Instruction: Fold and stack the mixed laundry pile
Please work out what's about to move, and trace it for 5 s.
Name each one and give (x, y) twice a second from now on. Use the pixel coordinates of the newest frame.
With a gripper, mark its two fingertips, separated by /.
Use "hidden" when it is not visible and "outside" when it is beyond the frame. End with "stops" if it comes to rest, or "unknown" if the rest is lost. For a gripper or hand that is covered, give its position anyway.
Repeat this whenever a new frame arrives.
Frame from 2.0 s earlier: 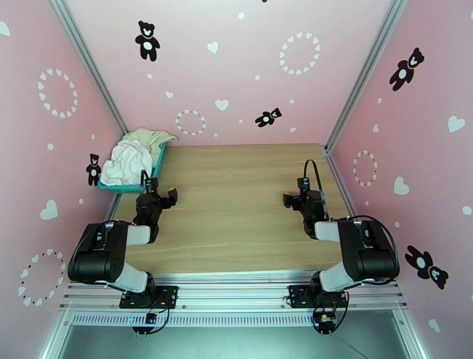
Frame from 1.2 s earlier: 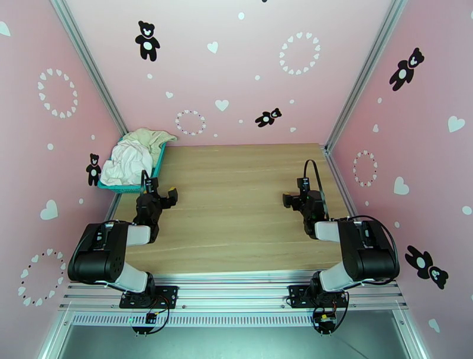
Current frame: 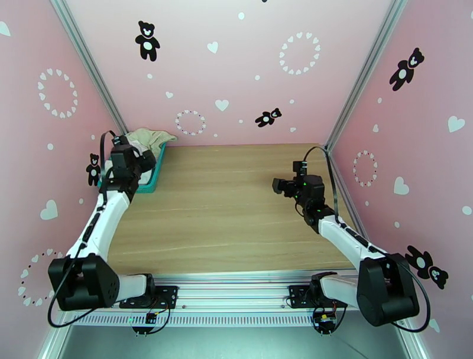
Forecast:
white T-shirt: (128, 164) (129, 165) (130, 159) (131, 153) (149, 156) (234, 193) (250, 204) (249, 207) (249, 207) (258, 170) (263, 153)
left gripper: (150, 153)/(143, 151) (143, 159)/(136, 157) (141, 144)/(135, 142) (138, 129)/(134, 128) (149, 122)/(146, 121) (216, 148)/(213, 147) (249, 178)/(244, 179) (273, 208)/(265, 212) (265, 204)/(260, 207) (250, 130)/(248, 129) (227, 128)/(223, 128)
right gripper: (274, 182)/(276, 187) (249, 202)/(252, 208) (249, 201)/(252, 207) (250, 200)/(253, 205) (253, 198)/(256, 204) (271, 192)/(272, 199) (280, 203)/(280, 211) (287, 219)/(285, 227) (275, 221)/(273, 227) (295, 159)/(294, 163) (310, 152)/(309, 155)

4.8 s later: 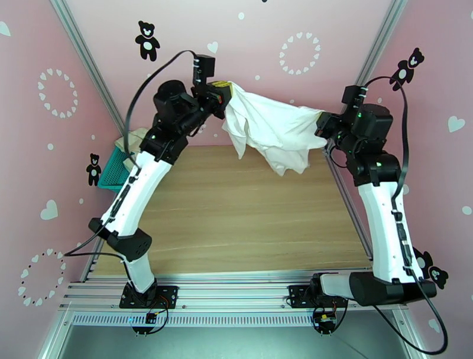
white T-shirt: (273, 129) (249, 191) (242, 204) (242, 204) (242, 204) (242, 204) (245, 205) (250, 208) (255, 210) (252, 218) (247, 227)
left gripper: (231, 85)/(228, 83) (220, 193)/(216, 196) (230, 236)/(225, 240) (238, 258)/(231, 262) (241, 258)/(235, 262) (245, 254)/(240, 256) (240, 229)/(237, 230) (230, 190)/(227, 190) (219, 152)/(217, 151) (226, 171)/(222, 172) (237, 205)/(232, 209)
right gripper: (321, 114)/(319, 117) (294, 209)/(293, 212) (293, 217)/(291, 224) (292, 206)/(289, 214) (297, 215)/(294, 221) (303, 228)/(302, 232) (309, 209)/(308, 212) (314, 167)/(313, 170) (319, 126)/(318, 129) (306, 153)/(304, 158) (287, 197)/(286, 205)

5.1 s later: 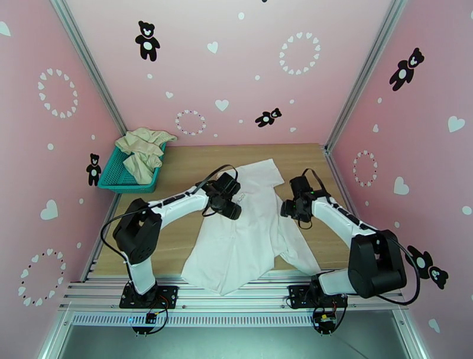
white T-shirt: (246, 229) (246, 227) (251, 213) (251, 205) (251, 196) (251, 189) (254, 181) (256, 178) (254, 185) (252, 185) (250, 177)
left gripper: (239, 212)/(234, 216) (235, 211)/(232, 213) (219, 185)/(217, 187) (218, 193)/(217, 197) (218, 201)/(216, 206) (215, 203)/(213, 208) (207, 189)/(205, 192) (203, 183)/(202, 186) (206, 189)/(203, 193) (204, 186)/(201, 191) (196, 171)/(194, 173)
right gripper: (284, 206)/(282, 214) (281, 221)/(280, 225) (285, 202)/(284, 205) (283, 203)/(282, 207) (282, 203)/(280, 209) (279, 200)/(277, 206) (291, 175)/(289, 179) (299, 168)/(297, 171) (300, 187)/(298, 192) (305, 192)/(302, 196) (313, 172)/(311, 176)

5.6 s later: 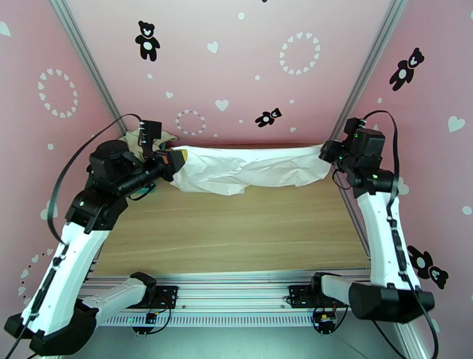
white T-shirt: (248, 167) (245, 180) (232, 159) (219, 123) (223, 151) (225, 171) (226, 122) (219, 149) (226, 169) (233, 190) (236, 198)
left gripper: (187, 152)/(185, 151) (187, 133)/(185, 132) (179, 96)/(177, 94) (161, 84)/(159, 82) (159, 111)/(156, 110) (162, 104)/(160, 102) (167, 84)/(165, 83) (172, 145)/(169, 144) (187, 158)/(184, 160) (202, 172)/(199, 176) (206, 170)/(204, 173)
right gripper: (323, 148)/(321, 151) (316, 141)/(315, 144) (303, 123)/(302, 126) (302, 110)/(301, 113) (310, 114)/(309, 117) (304, 107)/(302, 110) (301, 91)/(300, 94) (293, 137)/(292, 140) (284, 150)/(282, 155) (274, 164)/(273, 170) (274, 167)/(273, 173)

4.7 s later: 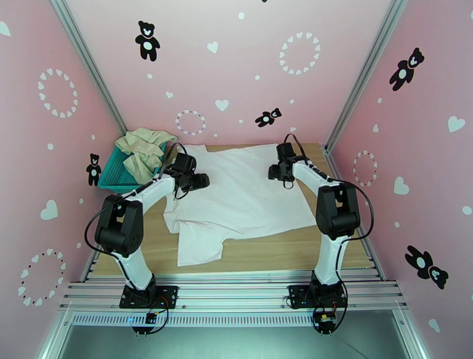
left gripper: (208, 177)/(205, 182) (205, 165)/(203, 167) (206, 159)/(205, 162) (202, 177)/(200, 182) (193, 223)/(189, 229) (191, 249)/(186, 254) (191, 254)/(186, 258) (190, 253)/(187, 256) (187, 238)/(185, 240) (182, 231)/(180, 233) (182, 230)/(180, 232)
right gripper: (271, 170)/(270, 177) (276, 165)/(275, 170) (281, 165)/(280, 169) (288, 176)/(286, 180) (296, 197)/(294, 204) (302, 207)/(299, 213) (308, 209)/(305, 215) (314, 212)/(312, 218) (312, 213)/(310, 216) (313, 212)/(312, 215) (312, 196)/(310, 202)

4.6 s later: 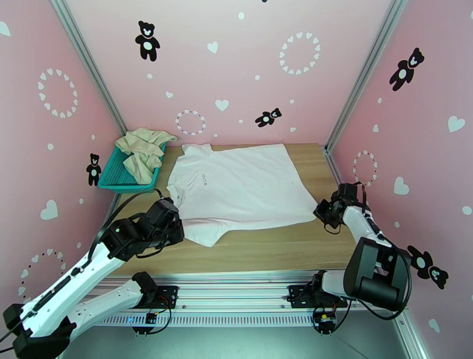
left gripper: (181, 230)/(179, 233) (183, 230)/(180, 232) (184, 232)/(182, 234) (184, 234)/(182, 236) (185, 235)/(183, 237) (186, 234)/(183, 236) (186, 230)/(184, 232) (188, 218)/(186, 220) (191, 205)/(189, 207) (193, 195)/(191, 197) (192, 196)/(190, 198)
right gripper: (315, 211)/(313, 214) (312, 192)/(309, 199) (314, 215)/(313, 221) (313, 217)/(312, 222) (312, 214)/(311, 218) (315, 215)/(313, 218) (315, 215)/(314, 218) (311, 203)/(309, 206) (306, 192)/(305, 194) (302, 183)/(300, 185) (299, 187)/(298, 190)

